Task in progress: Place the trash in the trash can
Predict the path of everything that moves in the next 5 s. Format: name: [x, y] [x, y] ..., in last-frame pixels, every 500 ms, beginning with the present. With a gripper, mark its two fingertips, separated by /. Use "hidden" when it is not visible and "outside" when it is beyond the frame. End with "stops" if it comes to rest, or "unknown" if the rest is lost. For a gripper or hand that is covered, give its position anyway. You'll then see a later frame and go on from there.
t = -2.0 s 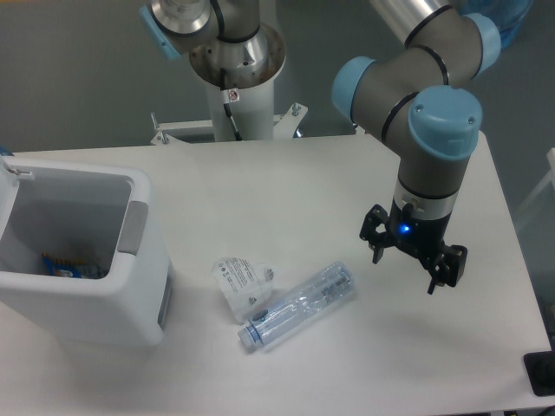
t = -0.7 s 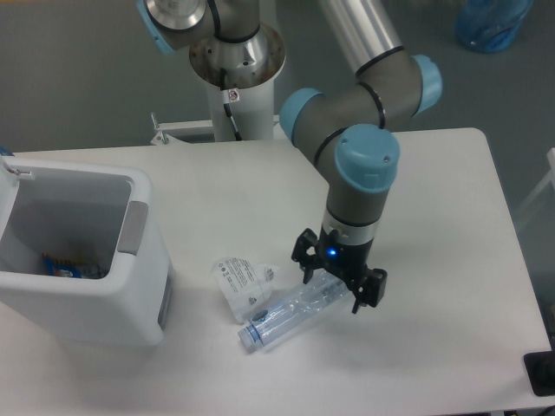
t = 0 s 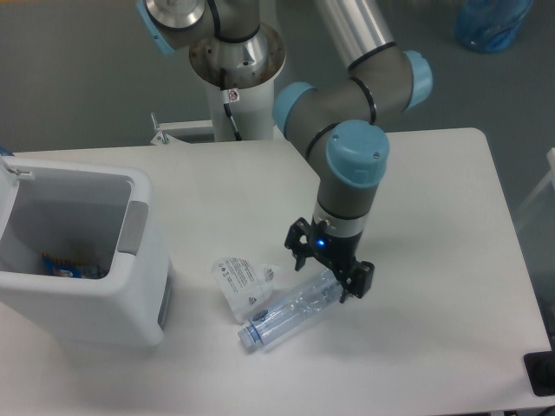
white plastic wrapper: [242, 286] [242, 286] [242, 286] [242, 286] [242, 286] [242, 286] [245, 290] [249, 294] [239, 288] [216, 283] [190, 281]
gripper: [348, 302]/[306, 272] [312, 297]/[276, 264] [310, 288]/[274, 256] [313, 293]/[276, 260] [284, 268]/[251, 236] [262, 288]/[228, 256] [258, 298]/[227, 267] [243, 288]/[232, 276] [232, 275]/[232, 275] [211, 280]/[211, 280] [195, 268]/[195, 268]

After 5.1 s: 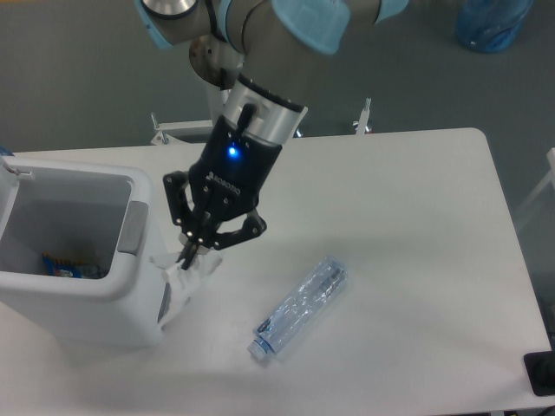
white plastic wrapper: [184, 281] [115, 252] [76, 233] [83, 250] [99, 264] stops
gripper: [184, 263]/[184, 263] [119, 230]/[119, 230] [81, 199]/[80, 198] [110, 210]/[64, 156] [122, 225]/[70, 169] [231, 291]/[167, 246] [306, 346]/[243, 314] [303, 360]/[249, 334] [293, 364]/[247, 337] [276, 367]/[234, 338] [270, 365]/[233, 337]

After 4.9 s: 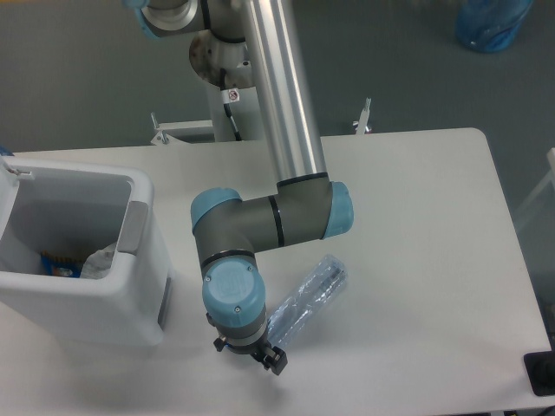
clear plastic bottle: [300, 308] [300, 308] [300, 307] [298, 304] [295, 304] [262, 306] [206, 302] [138, 270] [67, 231] [54, 231] [61, 235]
gripper: [270, 366]/[233, 337] [268, 364]/[236, 339] [269, 359]/[249, 343] [262, 353]/[260, 351] [260, 355]/[257, 353] [244, 344]/[237, 339] [185, 335]/[178, 329] [123, 294]/[114, 287] [38, 231]/[30, 222] [4, 240]/outside [18, 232]/[10, 220]

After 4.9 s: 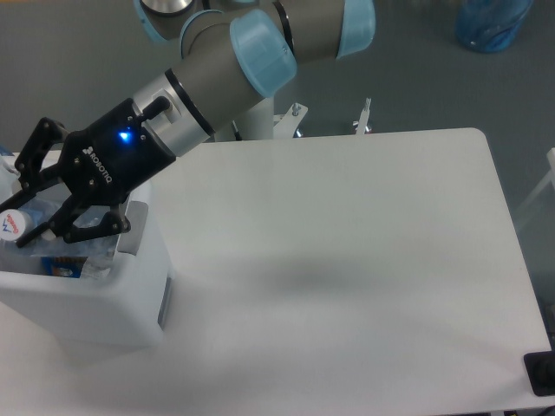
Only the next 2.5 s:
clear plastic bottle: [59, 234] [67, 237] [69, 260] [58, 265] stops
gripper: [14, 232]/[8, 224] [33, 243]/[17, 219] [100, 253]/[59, 196] [204, 245]/[149, 190] [314, 247]/[251, 211] [408, 272]/[339, 249]

